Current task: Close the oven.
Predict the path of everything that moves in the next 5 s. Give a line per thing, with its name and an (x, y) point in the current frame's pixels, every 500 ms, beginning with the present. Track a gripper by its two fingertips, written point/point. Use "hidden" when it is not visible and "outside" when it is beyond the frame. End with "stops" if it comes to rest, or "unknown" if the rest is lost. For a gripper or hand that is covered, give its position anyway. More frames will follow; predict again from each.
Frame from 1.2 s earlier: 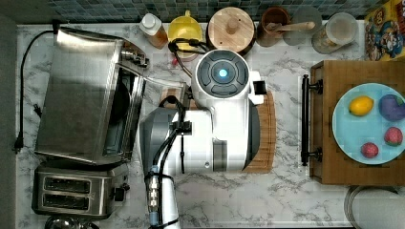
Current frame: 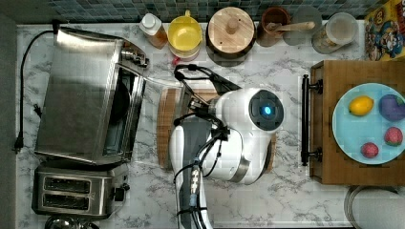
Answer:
glass toaster oven door: (159, 123) (159, 123) (159, 123) (159, 123) (159, 123) (159, 123) (159, 123) (159, 123) (157, 122) (146, 120) (133, 117)
gripper: (209, 113)/(204, 110) (209, 115)/(205, 113) (201, 118)/(197, 117) (202, 123)/(198, 122) (200, 132)/(197, 130) (194, 130)/(190, 129) (189, 130)/(185, 129) (189, 129)/(185, 128) (184, 129)/(180, 128) (165, 121)/(160, 121) (139, 112)/(134, 112)

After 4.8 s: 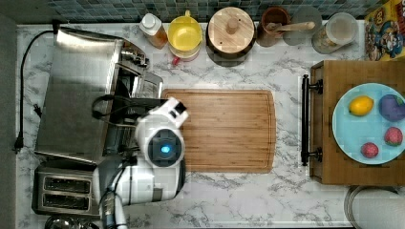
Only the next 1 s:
glass toaster oven door: (137, 118) (127, 116) (123, 114)
gripper: (150, 114)/(144, 114) (131, 111)/(126, 111) (127, 114)/(120, 114)

